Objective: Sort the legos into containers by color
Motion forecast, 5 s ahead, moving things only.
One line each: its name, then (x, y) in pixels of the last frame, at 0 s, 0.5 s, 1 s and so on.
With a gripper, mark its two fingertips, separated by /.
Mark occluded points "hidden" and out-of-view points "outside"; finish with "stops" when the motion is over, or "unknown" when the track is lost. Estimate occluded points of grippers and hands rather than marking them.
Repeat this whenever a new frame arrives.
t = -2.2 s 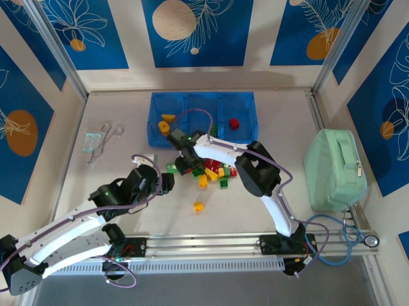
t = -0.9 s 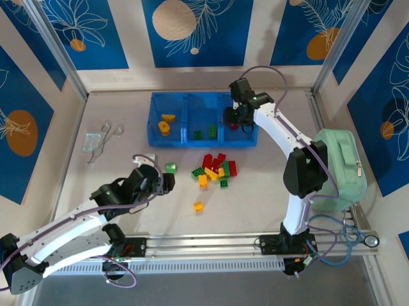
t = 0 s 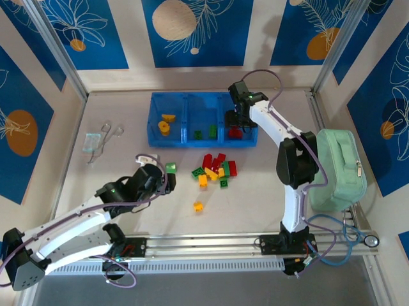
square green brick: (171, 168) (171, 168) hidden hidden hidden hidden hidden (199, 128) hidden hidden hidden
robot's left gripper: (152, 177)/(171, 177) (151, 175)/(170, 174) (160, 168)/(177, 168) (168, 168)/(176, 168) (180, 135)/(188, 136) (196, 123)/(207, 125) (192, 122)/(209, 125) (167, 141)/(186, 143) (153, 156)/(172, 156) (147, 170)/(164, 169) (138, 194)/(153, 190)
robot's right gripper: (231, 125)/(248, 124) (222, 140)/(239, 138) (230, 162)/(247, 162) (232, 163)/(249, 163) (233, 162)/(250, 163) (235, 167)/(252, 167) (224, 174)/(242, 171) (205, 208)/(221, 199) (195, 210)/(206, 203) (181, 185)/(188, 182) (167, 135)/(173, 133)

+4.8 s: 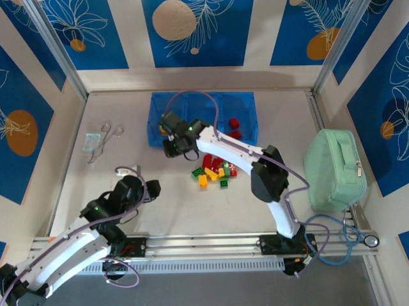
chunky yellow brick: (203, 181) (203, 181) (203, 181) (203, 181) hidden hidden hidden hidden hidden (163, 136) (166, 135)
robot's left gripper: (140, 186)/(156, 183) (138, 195)/(153, 191) (143, 194)/(158, 191) (171, 182)/(187, 183) (197, 181)/(210, 183) (200, 183)/(209, 185) (202, 183)/(209, 185) (192, 168)/(198, 170) (165, 140)/(171, 140) (165, 129)/(174, 128) (160, 128)/(173, 126)
robot's right gripper: (171, 151)/(177, 149) (164, 130)/(178, 124) (171, 124)/(188, 117) (212, 140)/(230, 138) (227, 153)/(244, 155) (231, 155)/(247, 159) (231, 156)/(247, 159) (232, 158)/(248, 162) (234, 160)/(249, 164) (232, 163)/(248, 167) (229, 168)/(245, 170)

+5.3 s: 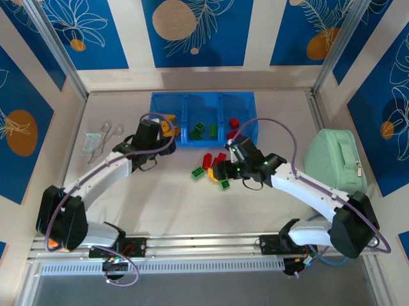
long yellow brick: (214, 175) (214, 175) (213, 176) (213, 177) hidden hidden hidden hidden (174, 126) stops
robot's left gripper: (158, 145)/(172, 143) (149, 168)/(162, 165) (144, 178)/(158, 175) (143, 179)/(156, 176) (143, 180)/(156, 177) (145, 181)/(158, 178) (150, 189)/(163, 187) (152, 190)/(166, 191) (170, 183)/(184, 186) (188, 170)/(203, 176) (187, 168)/(202, 174)
robot's right gripper: (217, 171)/(233, 169) (206, 174)/(217, 168) (210, 178)/(219, 171) (208, 182)/(216, 175) (208, 182)/(213, 177) (193, 156)/(199, 152) (171, 128)/(178, 125) (168, 128)/(181, 122) (195, 126)/(210, 121) (227, 158)/(242, 157) (233, 167)/(248, 167)

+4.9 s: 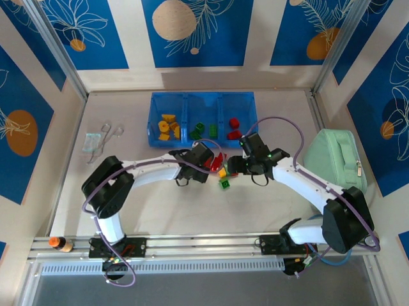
small green brick: (225, 184) (225, 184) (225, 184) (225, 184) hidden hidden hidden hidden hidden (201, 135) (201, 135)
robot's left gripper: (187, 168)/(202, 174) (193, 173)/(200, 176) (193, 163)/(199, 165) (199, 133)/(205, 134) (198, 125)/(209, 127) (183, 145)/(195, 148) (170, 163)/(182, 165) (165, 172)/(177, 173) (165, 180)/(176, 180) (162, 182)/(173, 182) (165, 185)/(176, 186)
robot's right gripper: (233, 167)/(248, 166) (232, 166)/(247, 166) (232, 165)/(247, 165) (233, 167)/(248, 167) (233, 171)/(248, 171) (223, 190)/(239, 187) (219, 185)/(233, 182) (218, 183)/(224, 180) (206, 141)/(212, 139) (201, 127)/(216, 122) (217, 150)/(227, 147)

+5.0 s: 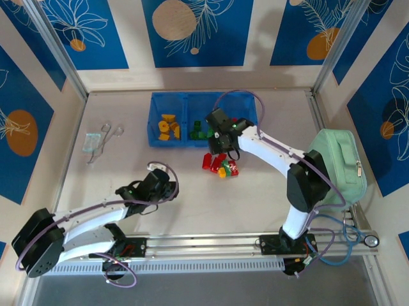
long green brick: (227, 169) (227, 169) (227, 169) (226, 170) hidden hidden hidden (201, 126) stops
robot's right gripper: (216, 148)/(226, 145) (226, 165)/(235, 163) (224, 164)/(232, 163) (223, 166)/(228, 165) (222, 157)/(227, 156) (213, 127)/(218, 126) (207, 119)/(220, 117) (216, 140)/(229, 138) (219, 166)/(230, 165) (217, 175)/(227, 173) (220, 176)/(225, 175)

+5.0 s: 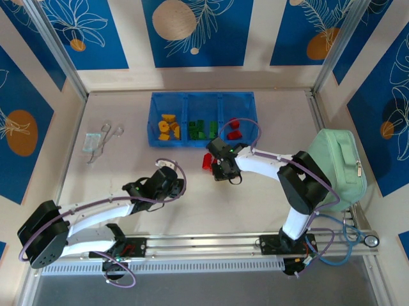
robot's right gripper: (220, 176)/(225, 175) (222, 167)/(228, 166) (227, 161)/(233, 160) (230, 155)/(235, 154) (231, 154)/(236, 153) (232, 153)/(237, 152) (232, 152)/(238, 152) (232, 152)/(238, 152) (232, 152)/(238, 152) (232, 154)/(237, 153) (235, 151)/(240, 151)

